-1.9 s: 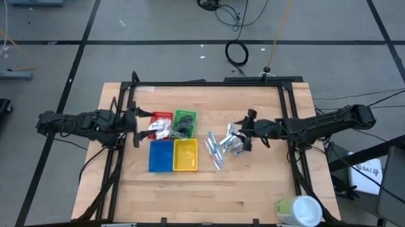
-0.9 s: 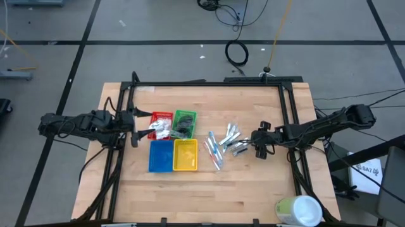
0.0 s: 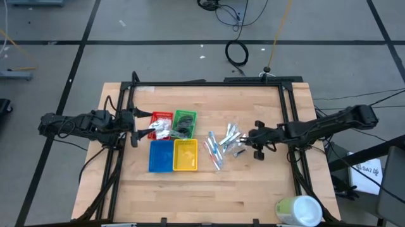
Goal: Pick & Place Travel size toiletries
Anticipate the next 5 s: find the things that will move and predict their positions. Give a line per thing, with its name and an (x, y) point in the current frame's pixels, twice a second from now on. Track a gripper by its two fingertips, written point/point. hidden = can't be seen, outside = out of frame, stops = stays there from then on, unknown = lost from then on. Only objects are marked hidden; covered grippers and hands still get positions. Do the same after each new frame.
slim metal nail clipper: (243, 139) (227, 134) (221, 129) (221, 126) (220, 123) (220, 122) (221, 122) (222, 119) (202, 117) (183, 133) (164, 149)
robot's left gripper: (155, 115)/(157, 129) (164, 117)/(167, 128) (191, 122)/(194, 131) (213, 120)/(216, 131) (219, 120)/(223, 130) (220, 119)/(223, 126) (220, 117)/(222, 120) (220, 118)/(220, 118) (201, 116)/(201, 117) (190, 138)/(190, 138) (161, 150)/(161, 150)
robot's right gripper: (245, 144)/(245, 142) (227, 135)/(227, 133) (224, 129)/(224, 127) (222, 126)/(222, 124) (222, 124)/(222, 122) (222, 124)/(222, 122) (222, 124)/(223, 122) (223, 122)/(224, 118) (229, 124)/(233, 116) stops

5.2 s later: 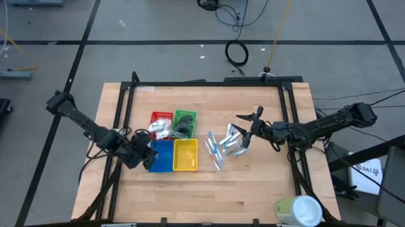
slim metal nail clipper: (156, 156) (158, 157) (164, 153) stops
silver nail clipper: (237, 148) (237, 148) (237, 148) (237, 148) (237, 148) (237, 147) (237, 147) (237, 146) (237, 142) (236, 135) (236, 128)
robot's left gripper: (157, 152)/(157, 152) (156, 157)/(157, 158) (154, 154)/(159, 160) (162, 148)/(164, 157) (168, 127)/(170, 138) (170, 119)/(174, 128) stops
robot's right gripper: (232, 124)/(236, 116) (232, 124)/(236, 116) (232, 124)/(235, 116) (233, 130)/(236, 122) (236, 139)/(240, 133) (243, 139)/(247, 134) (250, 139)/(255, 135) (249, 136)/(255, 133) (242, 134)/(247, 130) (247, 134)/(249, 132) (240, 130)/(241, 129)

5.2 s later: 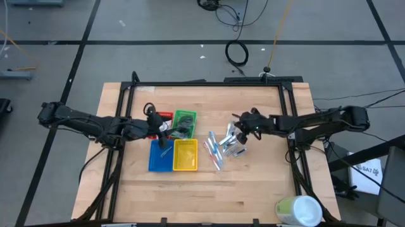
silver nail clipper: (235, 125) (223, 123) (220, 125) (220, 129) (220, 130) (219, 130) (214, 130) (196, 134) (175, 144) (154, 158) (156, 158)
robot's left gripper: (174, 118)/(178, 128) (196, 121)/(199, 132) (215, 127)/(216, 138) (223, 126)/(224, 138) (224, 127)/(224, 135) (224, 134)/(224, 134) (222, 133)/(222, 133) (203, 133)/(203, 133) (172, 149)/(172, 149) (153, 160)/(154, 160) (155, 159)/(156, 160)
robot's right gripper: (234, 124)/(235, 124) (221, 123)/(221, 122) (218, 126)/(218, 125) (217, 129)/(217, 128) (217, 131)/(217, 130) (218, 132)/(218, 131) (217, 134)/(217, 130) (225, 130)/(227, 119) (236, 123)/(239, 114) (240, 118)/(244, 110) (240, 118)/(244, 110)

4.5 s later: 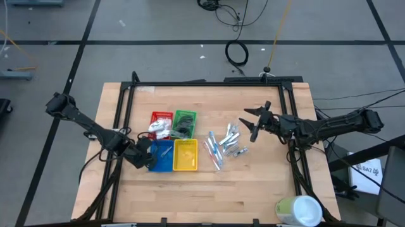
silver nail clipper: (154, 158) (156, 158) (163, 161) stops
silver nail clipper: (240, 151) (240, 151) (240, 151) (240, 152) (240, 152) (238, 155) (235, 154) (228, 143) (221, 127) stops
robot's left gripper: (153, 160)/(154, 160) (155, 159)/(156, 160) (159, 156)/(162, 161) (162, 142)/(160, 151) (154, 126)/(154, 135) (157, 122)/(158, 130) (157, 119)/(159, 127) (158, 117)/(160, 124) (176, 122)/(178, 128) (202, 124)/(204, 129) (220, 130)/(222, 135)
robot's right gripper: (240, 118)/(244, 110) (240, 118)/(244, 110) (240, 118)/(243, 110) (238, 134)/(239, 125) (239, 155)/(239, 146) (239, 159)/(238, 151) (239, 155)/(239, 154) (228, 143)/(228, 141) (220, 128)/(221, 126) stops

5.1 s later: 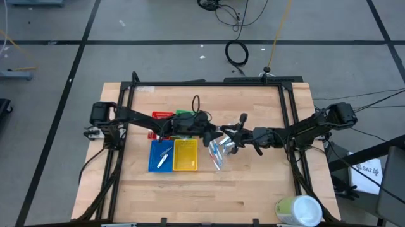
silver nail clipper: (221, 128) (221, 128) (223, 129) (210, 130) (185, 136) (167, 146) (162, 154) (161, 156) stops
robot's left gripper: (221, 129)/(224, 134) (222, 127)/(223, 130) (222, 128)/(222, 129) (209, 128)/(209, 129) (186, 135)/(186, 136) (165, 143)/(166, 144) (157, 156)/(158, 157) (157, 155)/(159, 160) (163, 149)/(164, 160) (168, 131)/(167, 144) (168, 120)/(170, 131)
robot's right gripper: (221, 128)/(221, 127) (221, 128)/(221, 127) (220, 130)/(221, 125) (227, 130)/(230, 120) (238, 128)/(241, 119) (249, 123)/(251, 115) (249, 123)/(251, 115) (249, 123)/(251, 115) (248, 123)/(251, 115) (241, 132)/(243, 124) (225, 146)/(226, 138)

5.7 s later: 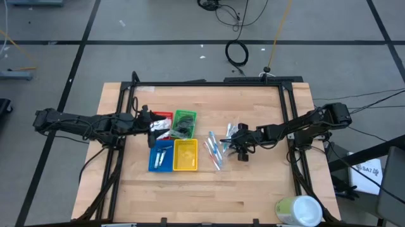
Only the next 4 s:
silver nail clipper: (231, 146) (230, 144) (231, 140) (230, 137) (222, 135) (216, 132) stops
robot's left gripper: (167, 118)/(170, 129) (167, 118)/(170, 128) (167, 118)/(170, 128) (168, 118)/(171, 128) (183, 119)/(186, 130) (198, 123)/(199, 136) (214, 127)/(215, 140) (219, 125)/(220, 137) (220, 134)/(220, 135)
robot's right gripper: (231, 148)/(231, 142) (235, 147)/(235, 141) (237, 146)/(237, 142) (235, 141)/(235, 140) (220, 136)/(220, 135) (216, 134)/(216, 133) stops

